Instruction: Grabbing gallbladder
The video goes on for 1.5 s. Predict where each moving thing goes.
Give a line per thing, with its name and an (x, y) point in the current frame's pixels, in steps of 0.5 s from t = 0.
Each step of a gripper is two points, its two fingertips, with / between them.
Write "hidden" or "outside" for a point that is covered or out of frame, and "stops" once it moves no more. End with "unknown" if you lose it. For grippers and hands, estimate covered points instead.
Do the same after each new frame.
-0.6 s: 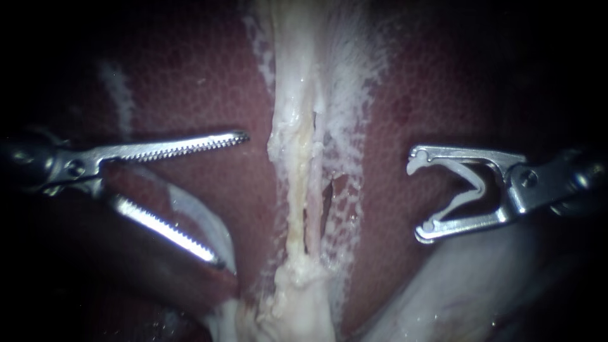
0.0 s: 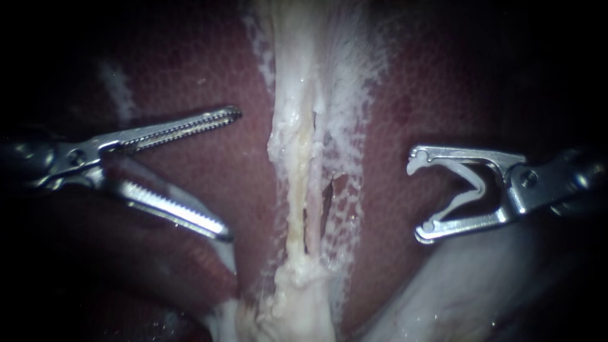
left gripper: (240, 113)/(232, 237) (261, 119)/(252, 237) (289, 117)/(289, 225) (296, 119)/(300, 175)

